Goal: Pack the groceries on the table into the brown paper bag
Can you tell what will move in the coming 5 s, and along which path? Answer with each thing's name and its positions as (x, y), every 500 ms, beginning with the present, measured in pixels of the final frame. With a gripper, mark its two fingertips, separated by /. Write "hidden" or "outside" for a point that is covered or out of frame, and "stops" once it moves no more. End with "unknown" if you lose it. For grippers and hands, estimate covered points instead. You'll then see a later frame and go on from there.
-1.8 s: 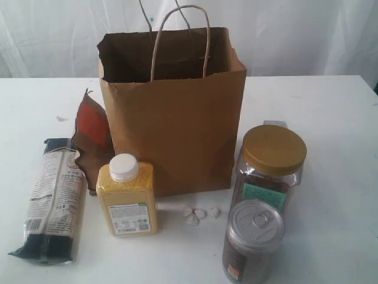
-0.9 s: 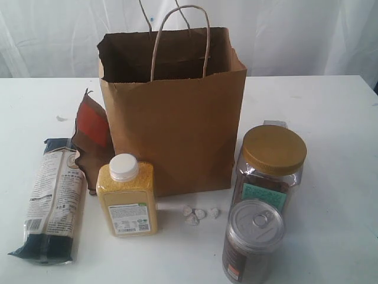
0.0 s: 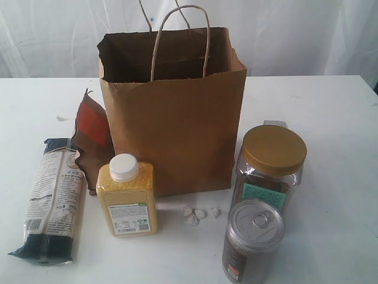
clear can with silver pull-tab lid: (252, 243) (252, 243) (252, 243) (252, 243) (252, 243) (252, 243) (252, 243) (252, 243) (252, 243) (252, 243) (242, 222)
robot's right gripper: outside outside outside outside (362, 215)/(362, 215) (305, 258)/(305, 258) (223, 192)/(229, 187) (231, 269)/(276, 220) (236, 250)/(285, 209) (220, 245)/(267, 207) (235, 256)/(272, 224)

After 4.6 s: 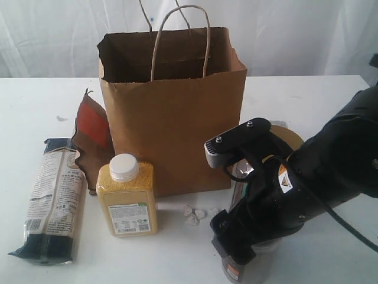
clear can with silver pull-tab lid: (252, 243) (239, 217) (227, 192) (219, 176) hidden hidden hidden hidden hidden (189, 37) (192, 41)
robot's right gripper: (220, 246)/(267, 209) (235, 256)/(273, 224) (237, 258)/(277, 227) (144, 40)/(209, 46) outside outside outside outside outside (165, 10)/outside (166, 19)/(209, 1)

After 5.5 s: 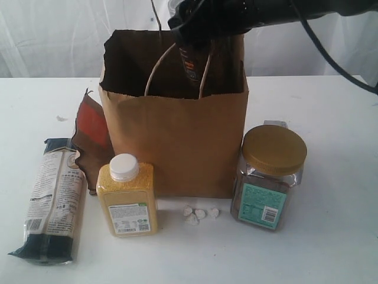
clear can with silver pull-tab lid: (196, 44) (200, 53) (201, 54) (202, 65) hidden hidden hidden hidden hidden hidden hidden
robot's right gripper: (172, 28)/(212, 3) (179, 48)/(216, 21) (179, 48)/(216, 20) (179, 61)/(214, 34) (177, 62)/(214, 34) (172, 54)/(215, 23) outside (273, 43)/outside outside outside (351, 204)/(351, 204)

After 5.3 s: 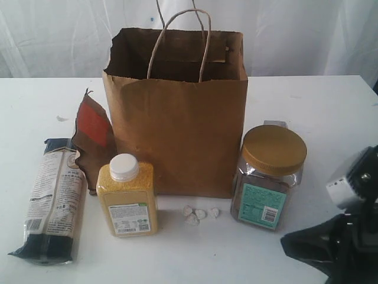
clear nut jar with gold lid: (268, 177) (272, 173) (275, 169) (279, 165) stops
robot's right gripper: (285, 246)/(285, 246) (294, 193)/(294, 193) (316, 167)/(316, 167) (289, 214)/(289, 214) (330, 240)/(330, 240) (334, 198)/(335, 198) (337, 228)/(337, 228) (362, 232)/(362, 232) (341, 216)/(341, 216) (293, 246)/(346, 222) (286, 216)/(343, 196)

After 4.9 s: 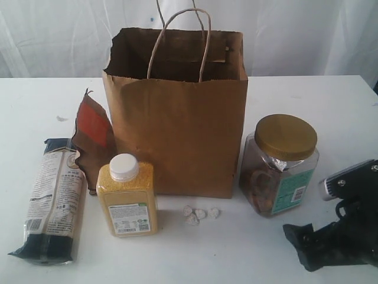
clear nut jar with gold lid: (279, 165) (277, 163) (276, 161) (269, 161) (271, 162) (286, 168) (316, 185) (327, 143) (323, 72) (319, 1) (303, 2)
robot's right gripper: (288, 230)/(345, 207) (266, 197)/(318, 167) (266, 175)/(321, 156) (247, 186)/(294, 156) (255, 180)/(298, 161) (274, 187)/(320, 176) (295, 192)/(347, 179) (313, 118)/(371, 110) (326, 46)/outside outside outside

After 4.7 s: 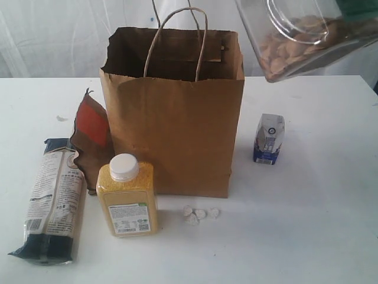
clear nut jar with gold lid: (310, 6) (298, 0) (260, 0) (227, 4) (202, 13) (194, 22) (192, 25) (189, 29) (186, 34) (183, 38) (181, 42)
robot's right gripper: outside outside outside outside outside (167, 6)/outside (167, 8)/outside (163, 10)/(212, 3) (160, 20)/(208, 7) (145, 52)/(179, 20) (159, 47)/(190, 8)

